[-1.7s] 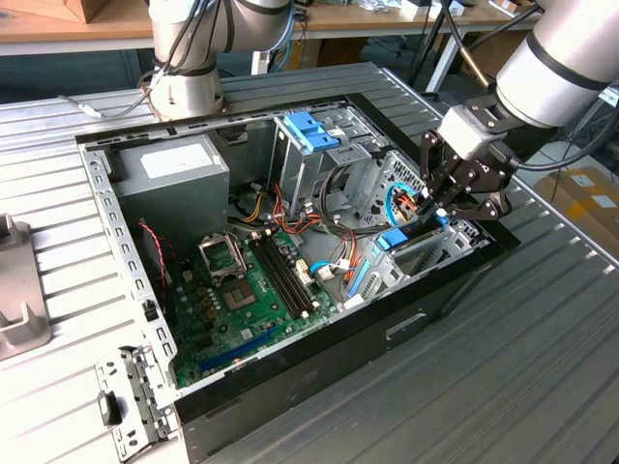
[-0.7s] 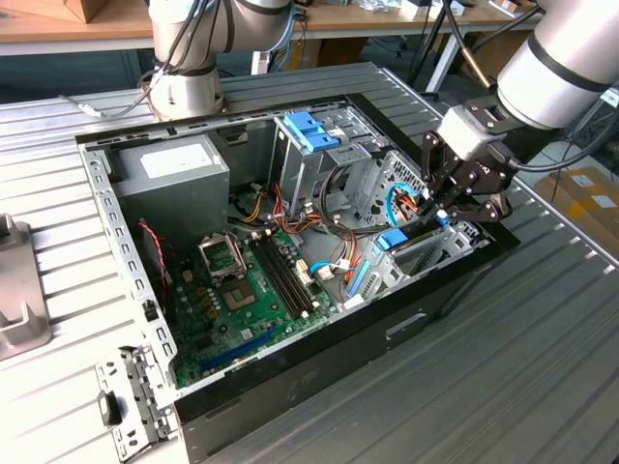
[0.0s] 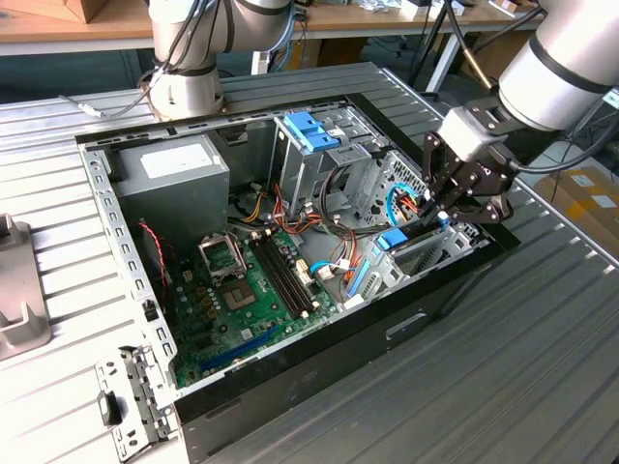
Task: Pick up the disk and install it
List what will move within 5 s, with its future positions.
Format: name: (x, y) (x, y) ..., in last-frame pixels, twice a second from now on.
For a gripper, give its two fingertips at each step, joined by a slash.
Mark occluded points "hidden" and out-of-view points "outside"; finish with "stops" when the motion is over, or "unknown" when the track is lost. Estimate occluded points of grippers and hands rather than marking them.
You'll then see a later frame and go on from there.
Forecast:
black two-finger gripper: (420, 215)/(424, 219) (419, 215)/(423, 220) (418, 216)/(422, 221) (417, 217)/(421, 222) (416, 218)/(420, 223) (415, 218)/(419, 223) (417, 215)/(421, 220) (419, 211)/(423, 216) (421, 208)/(425, 213) (427, 206)/(431, 211) (435, 203)/(438, 208)

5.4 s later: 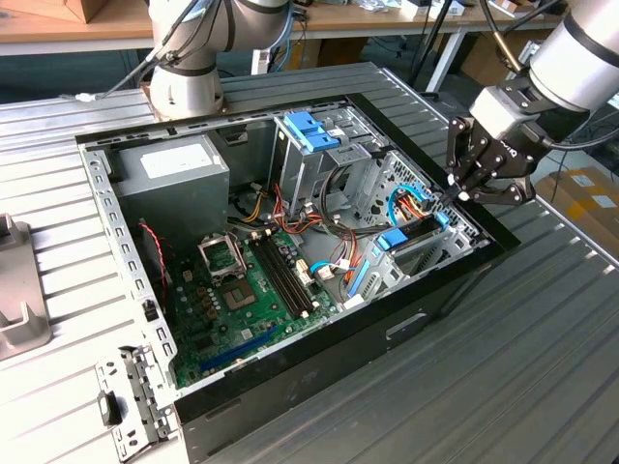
black two-finger gripper: (441, 200)/(445, 204) (436, 195)/(448, 210) (434, 191)/(450, 211) (433, 189)/(450, 209) (430, 191)/(446, 210) (427, 192)/(443, 211) (426, 193)/(441, 213) (424, 194)/(439, 214) (423, 196)/(437, 215) stops

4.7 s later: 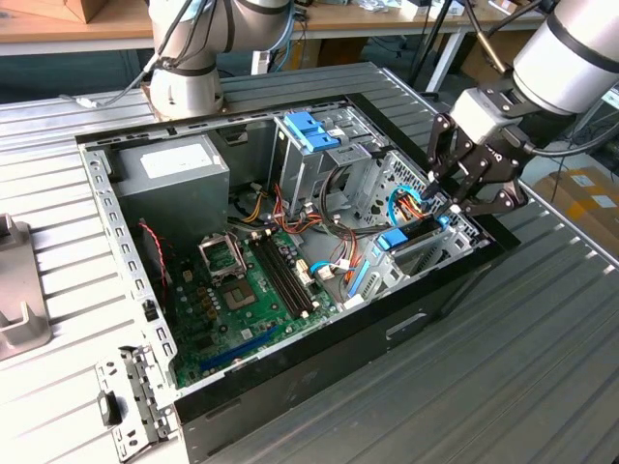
black two-finger gripper: (422, 197)/(435, 217) (421, 199)/(434, 219) (421, 200)/(433, 219) (422, 201)/(432, 218) (424, 207)/(430, 216) (423, 209)/(428, 215) (420, 210)/(425, 216) (418, 211)/(423, 216) (416, 211)/(420, 217) stops

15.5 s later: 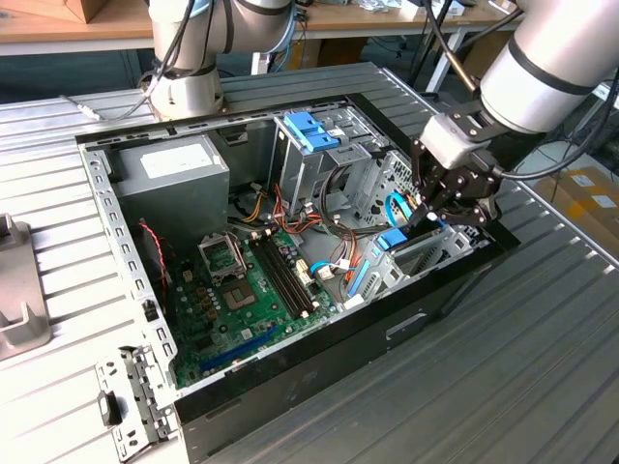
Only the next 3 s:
black two-finger gripper: (409, 220)/(413, 224) (411, 218)/(415, 222) (416, 213)/(420, 218) (419, 210)/(423, 215) (423, 208)/(427, 213) (432, 204)/(436, 208) (442, 198)/(446, 203)

